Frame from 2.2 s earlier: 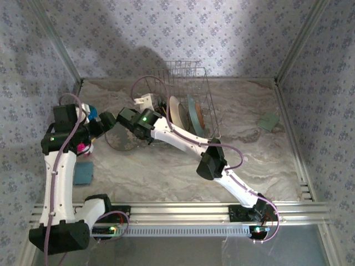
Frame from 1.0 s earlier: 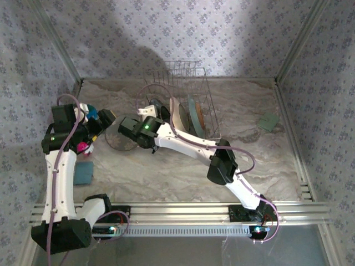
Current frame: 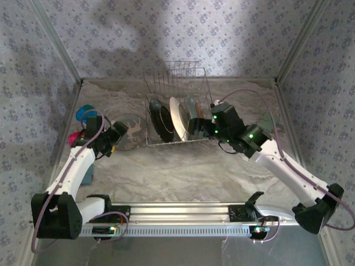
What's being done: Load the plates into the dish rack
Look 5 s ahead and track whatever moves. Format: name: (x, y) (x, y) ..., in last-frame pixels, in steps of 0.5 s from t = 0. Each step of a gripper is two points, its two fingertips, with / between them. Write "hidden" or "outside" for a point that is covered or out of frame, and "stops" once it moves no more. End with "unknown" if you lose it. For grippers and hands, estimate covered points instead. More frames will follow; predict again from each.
robot's left gripper: (114, 146)/(125, 130) (114, 150)/(122, 133) (116, 149)/(123, 132) (116, 150)/(123, 132) (118, 152)/(124, 136) (121, 149)/(125, 135) (123, 148)/(125, 139) (123, 148)/(124, 142) (124, 140)/(124, 140) (120, 140)/(120, 140) (115, 138)/(115, 138)
robot's right gripper: (192, 125)/(212, 128) (207, 133)/(224, 137) (209, 138)/(225, 144) (209, 138)/(225, 144) (209, 139)/(225, 144) (209, 139)/(224, 144) (209, 140)/(224, 146) (210, 140)/(225, 146) (210, 140)/(225, 146) (210, 139)/(225, 145) (210, 136)/(224, 142)

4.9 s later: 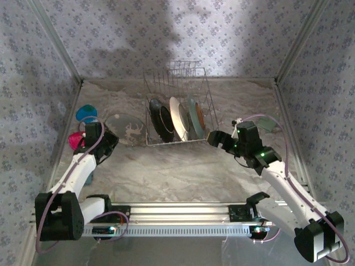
grey plate with reindeer pattern: (125, 130) (124, 127) (124, 125) (123, 125) (122, 123) (120, 114) (124, 106) (141, 98) (160, 97) (167, 97) (171, 98)
robot's left gripper: (116, 139)/(116, 139) (114, 136)/(114, 136) (113, 134)/(113, 134) (112, 134)/(112, 134) (110, 132)/(110, 132) (105, 126)/(105, 126) (108, 119)/(108, 119) (124, 109)/(124, 109) (142, 106)/(142, 106) (149, 107)/(149, 107) (151, 109)/(151, 109)
robot's right gripper: (210, 137)/(225, 143) (209, 133)/(224, 139) (207, 132)/(222, 138) (199, 131)/(214, 137) (188, 126)/(202, 131) (183, 123)/(197, 127) (179, 115)/(191, 118) (181, 110)/(192, 115) (186, 103)/(196, 108) (187, 99)/(194, 103) (192, 102)/(192, 102)

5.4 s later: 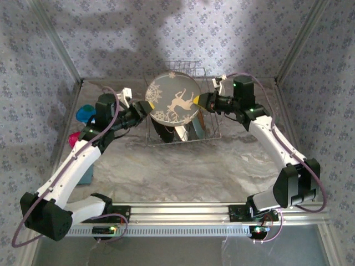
grey plate with reindeer pattern: (174, 99) (178, 95) (182, 96) (171, 97) (147, 105) (141, 104) (134, 109) (138, 111) (146, 111) (152, 109) (154, 107)
robot's left gripper: (151, 109)/(153, 106) (144, 113)/(154, 102) (125, 111)/(136, 99) (111, 116)/(120, 102) (106, 118)/(114, 103) (103, 119)/(111, 104) stops
robot's right gripper: (194, 101)/(194, 101) (199, 98)/(199, 98) (203, 100)/(203, 100) (193, 101)/(194, 101) (161, 105)/(162, 105) (160, 104)/(160, 104) (139, 109)/(139, 109) (142, 113)/(142, 112) (151, 111)/(152, 111) (157, 112)/(158, 112) (160, 109)/(160, 109)

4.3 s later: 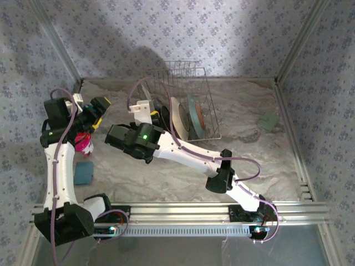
grey plate with reindeer pattern: (150, 111) (156, 107) (151, 108) (151, 116) (159, 117) (161, 115) (163, 114) (162, 114) (163, 116) (162, 119) (162, 122)
large dark glossy plate: (162, 120) (167, 119) (165, 119) (165, 119) (168, 119) stops
small black gold-rimmed plate: (168, 120) (171, 119) (170, 119) (170, 119) (172, 119) (173, 119) stops
large cream plate: (178, 119) (179, 119) (179, 119) (179, 119) (181, 119) (182, 118) (184, 118) stops
small grey-green plate: (184, 117) (185, 117) (185, 117) (185, 117) (187, 117) (188, 117) (189, 117) stops
large teal plate: (195, 117) (196, 116) (196, 116) (196, 116) (198, 116) (199, 115) (201, 115) (203, 115) stops
small orange-brown plate: (200, 116) (201, 115) (201, 115) (201, 115) (202, 115) (203, 114) (205, 114) stops
robot's right gripper: (155, 112)/(155, 112) (162, 109)/(163, 109) (155, 107)/(155, 107) (155, 118)/(156, 117) (163, 118)/(163, 118) (165, 117)/(165, 117) (165, 114)/(165, 114) (165, 113)/(166, 113) (166, 117)/(166, 117) (165, 121)/(166, 121) (166, 126)/(166, 125)

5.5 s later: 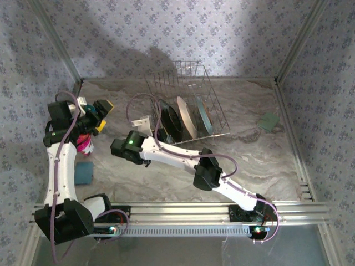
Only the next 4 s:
robot's left gripper: (106, 121)/(112, 106) (103, 123)/(110, 108) (107, 115)/(120, 103) (103, 107)/(123, 101) (105, 118)/(126, 118) (97, 129)/(118, 126) (100, 131)/(119, 129) (100, 129)/(117, 127) (100, 128)/(119, 126)
robot's right gripper: (159, 130)/(164, 129) (163, 127)/(169, 126) (192, 116)/(211, 117) (230, 120)/(253, 127) (243, 123)/(266, 130) (241, 126)/(262, 130) (245, 129)/(264, 134) (242, 128)/(260, 131) (235, 127)/(253, 127)

